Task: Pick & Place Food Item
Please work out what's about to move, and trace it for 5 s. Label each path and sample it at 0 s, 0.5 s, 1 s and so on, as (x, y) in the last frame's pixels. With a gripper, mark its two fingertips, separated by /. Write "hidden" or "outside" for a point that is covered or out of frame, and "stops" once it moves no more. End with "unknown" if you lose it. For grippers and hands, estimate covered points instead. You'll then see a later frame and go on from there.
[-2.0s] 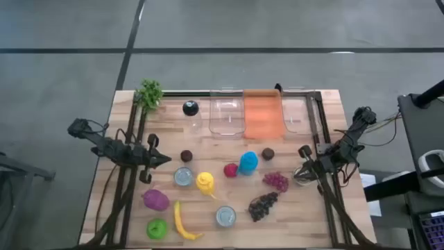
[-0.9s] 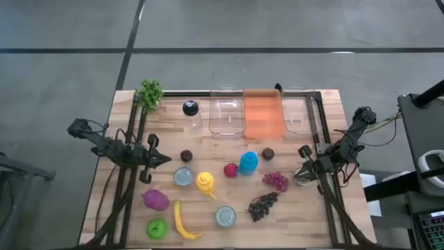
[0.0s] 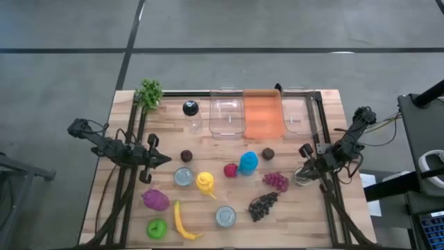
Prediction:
robot's right gripper: (297, 176)/(297, 176) (303, 170)/(303, 170) (312, 161)/(312, 161) (313, 148)/(313, 148) (303, 152)/(303, 152) (288, 149)/(288, 149) (274, 154)/(274, 154) (262, 161)/(262, 156) (251, 159)/(252, 149) (248, 161)/(249, 152) (249, 161)/(250, 154)

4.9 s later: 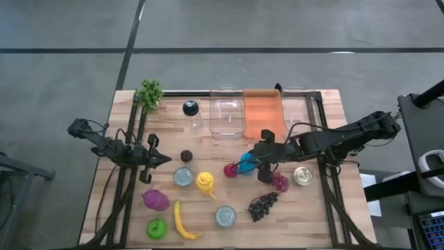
blue water bottle: (248, 164) (248, 164) (248, 163) (250, 159) (255, 145) (272, 120) (285, 103) (294, 93) (299, 95) (303, 98) (303, 104)
robot's right gripper: (249, 162)/(249, 153) (249, 159)/(250, 156) (250, 159)/(250, 157) (252, 155)/(253, 153) (266, 137)/(266, 135) (284, 107)/(285, 105) (292, 91)/(293, 89) (305, 80)/(307, 79) (310, 83)/(312, 83) (309, 88)/(311, 87) (307, 93)/(309, 92)

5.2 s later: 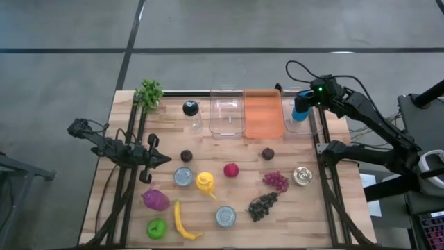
robot's right gripper: (306, 96)/(308, 95) (310, 91)/(312, 91) (314, 90)/(316, 90) (314, 90)/(316, 90) (313, 90)/(316, 90) (313, 90)/(316, 90) (313, 90)/(317, 91) (312, 90)/(316, 91) (314, 89)/(317, 90) (317, 88)/(320, 88) (312, 93)/(315, 92)

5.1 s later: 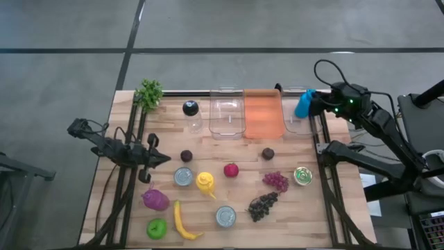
robot's left gripper: (171, 159)/(171, 159) (172, 153)/(172, 153) (187, 153)/(187, 153) (202, 157)/(202, 157) (210, 162)/(210, 162) (211, 165)/(211, 166) (211, 163)/(211, 170) stops
robot's right gripper: (310, 95)/(313, 94) (297, 105)/(299, 103) (282, 125)/(282, 123) (269, 145)/(270, 143) (264, 156)/(264, 154) (262, 157)/(262, 155) (262, 157)/(262, 154) (262, 157)/(262, 154) (264, 162)/(264, 153) (272, 168)/(271, 158) (277, 178)/(276, 169)

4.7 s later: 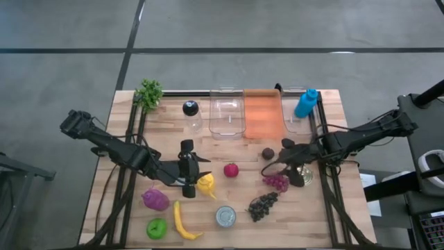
purple grape bunch: (277, 181) (277, 181) (277, 181) (276, 181) (272, 176) (270, 173) (263, 155) (261, 118) (271, 96) (272, 98) (269, 103)
robot's right gripper: (277, 175)/(275, 165) (277, 179)/(275, 171) (275, 179)/(274, 173) (274, 176)/(274, 175) (270, 174)/(270, 174) (269, 169)/(269, 169) (261, 150)/(261, 150) (263, 112)/(263, 112) (272, 91)/(272, 91) (271, 94)/(271, 94) (267, 98)/(268, 98)

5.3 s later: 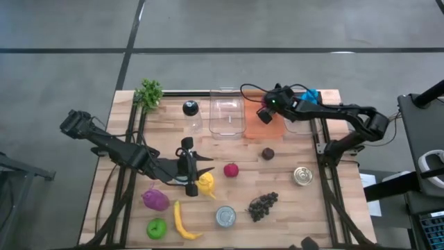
robot's left gripper: (214, 160)/(214, 167) (214, 160)/(214, 167) (214, 160)/(214, 167) (214, 160)/(214, 167) (214, 160)/(214, 167) (213, 161)/(214, 168) (210, 174)/(210, 182) stops
robot's right gripper: (268, 101)/(268, 101) (271, 100)/(271, 100) (270, 101)/(272, 99) (268, 101)/(274, 96) (264, 113)/(266, 110) (255, 161)/(255, 161) (244, 196)/(244, 196) (237, 209)/(237, 209) (231, 207)/(231, 207) stops

